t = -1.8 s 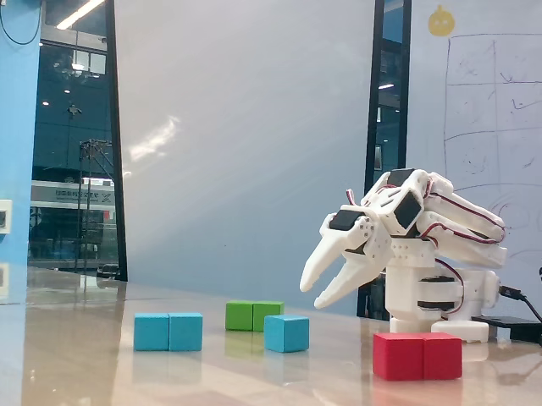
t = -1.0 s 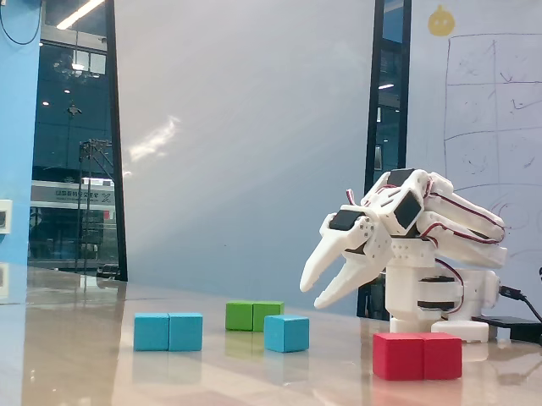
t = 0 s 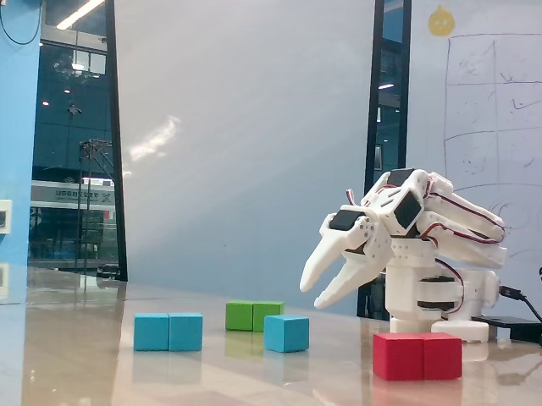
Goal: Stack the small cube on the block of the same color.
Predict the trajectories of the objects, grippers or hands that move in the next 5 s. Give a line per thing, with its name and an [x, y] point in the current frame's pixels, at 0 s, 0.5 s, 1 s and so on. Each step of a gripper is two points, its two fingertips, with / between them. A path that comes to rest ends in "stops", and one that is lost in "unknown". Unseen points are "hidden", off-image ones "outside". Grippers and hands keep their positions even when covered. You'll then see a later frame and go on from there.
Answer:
gripper: [315, 306]/[305, 293] [312, 280]/[303, 267] [290, 244]/[278, 233] [331, 289]/[318, 288] [333, 299]/[298, 300] [325, 307]/[278, 313] [307, 315]/[259, 324] [300, 332]/[252, 341] [302, 337]/[268, 344] [302, 337]/[275, 342] [296, 322]/[268, 324]

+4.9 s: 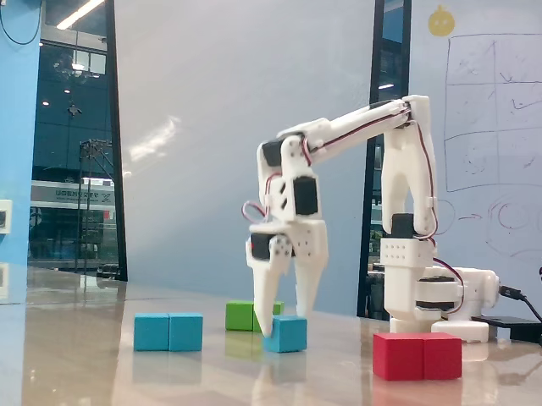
small blue cube: [285, 334] [284, 334] [284, 334] [284, 334] [284, 334] [284, 334] [288, 333] [275, 303] [257, 266] [211, 264] [198, 283]
gripper: [299, 333]/[271, 337] [295, 295]/[267, 295] [304, 308]/[276, 310] [307, 314]/[252, 320] [314, 321]/[237, 337] [304, 333]/[236, 342] [301, 339]/[276, 342] [301, 338]/[276, 341] [276, 271]/[251, 268] [219, 274]/[193, 269] [205, 298]/[178, 296]

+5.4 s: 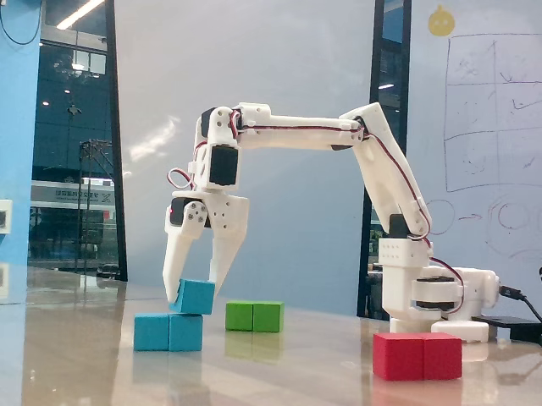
small blue cube: [192, 297] [192, 297] [184, 296] [180, 295] [177, 297] [180, 298] [184, 299] stops
gripper: [204, 304]/[177, 301] [204, 304]/[177, 301] [195, 303]/[167, 299] [191, 302]/[164, 298] [188, 307]/[161, 303] [192, 308]/[164, 304] [200, 311]/[135, 307] [196, 309]/[129, 304] [189, 303]/[126, 297] [219, 274]/[166, 266] [305, 266]/[304, 265]

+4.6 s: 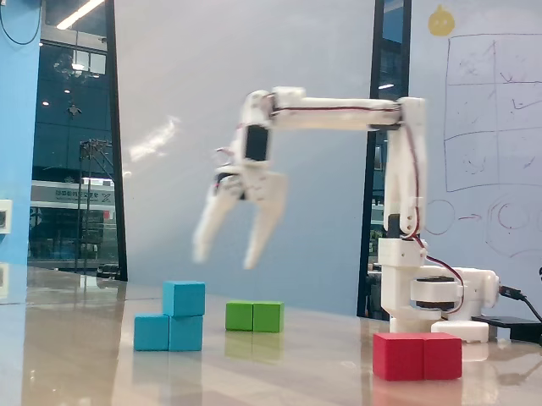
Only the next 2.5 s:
gripper: [240, 271]/[199, 265] [313, 275]/[312, 275] [336, 316]/[335, 316] [338, 309]/[338, 308] stops

